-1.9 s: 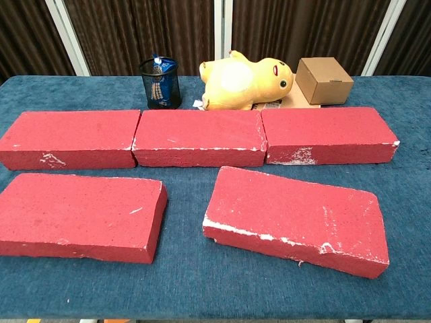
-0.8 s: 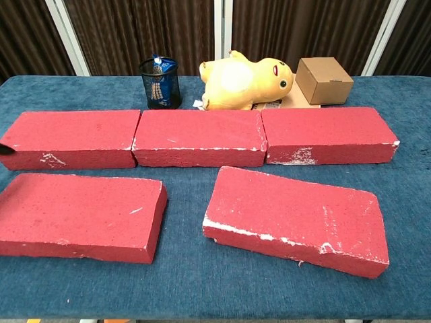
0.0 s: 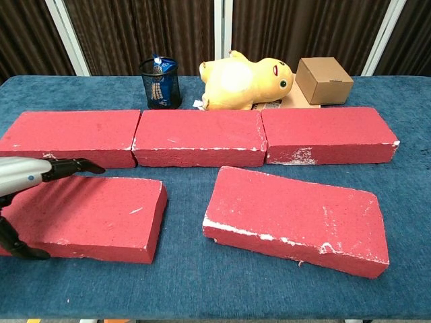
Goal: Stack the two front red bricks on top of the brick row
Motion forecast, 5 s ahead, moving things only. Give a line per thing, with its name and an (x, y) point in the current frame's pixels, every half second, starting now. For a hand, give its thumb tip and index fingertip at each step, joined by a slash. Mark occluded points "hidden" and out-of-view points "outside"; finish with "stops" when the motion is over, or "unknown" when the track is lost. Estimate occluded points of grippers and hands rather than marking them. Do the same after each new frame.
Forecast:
red foam brick: (76, 217) (77, 213) (77, 213) (75, 196) (74, 159) (93, 119) (104, 117) (108, 116) (109, 118) (110, 120) (112, 117)
left robot hand: (49, 256)/(104, 171) (61, 250)/(112, 172) (60, 250)/(116, 172) (62, 234)/(112, 153) (62, 197)/(108, 117) (80, 150)/(123, 83) (96, 141)/(132, 85) (103, 138)/(136, 86) (104, 140)/(137, 88) (105, 142)/(138, 90) (108, 139)/(139, 86)

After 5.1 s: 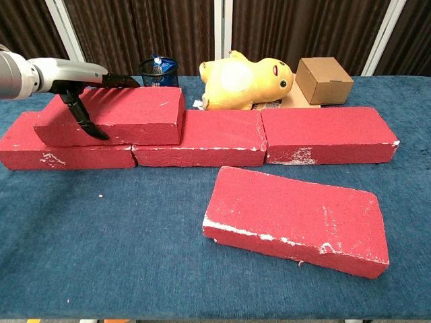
left robot hand: (108, 138)/(139, 85) (108, 141)/(141, 89) (108, 141)/(141, 89) (108, 141)/(141, 89) (98, 131)/(132, 77) (76, 105)/(109, 44) outside outside outside outside outside
right robot hand: outside outside outside outside outside outside outside (398, 212)/(379, 107) (343, 243)/(314, 135) (328, 258)/(300, 158) (347, 262)/(314, 167)

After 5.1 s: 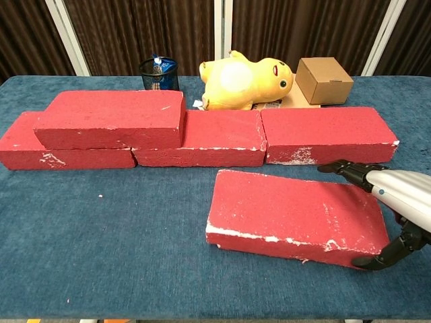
red foam brick with chipped white edge: (297, 218) (298, 215) (298, 215) (298, 215) (298, 215) (301, 208) (308, 190) (315, 136) (301, 105) (282, 105) (264, 110)
right robot hand: (353, 262)/(318, 168) (368, 250)/(327, 161) (331, 253)/(286, 164) (305, 254)/(264, 167) (302, 255)/(263, 169) (305, 250)/(267, 164) (312, 229)/(276, 142) (321, 168)/(284, 91) (307, 131)/(271, 64) (286, 128)/(255, 67) (266, 131)/(238, 74)

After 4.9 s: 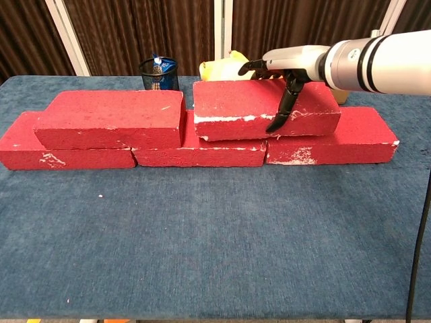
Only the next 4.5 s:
red foam brick with chipped white edge: (265, 110) (258, 115) (258, 118) (254, 117) (252, 118) (250, 117) stops
right robot hand: (267, 131)/(239, 73) (259, 136)/(235, 81) (258, 139)/(235, 83) (254, 138)/(232, 84) (253, 139)/(231, 85) (250, 138)/(229, 84) (249, 139)/(228, 85) (253, 137)/(231, 80) (307, 110)/(275, 38) outside

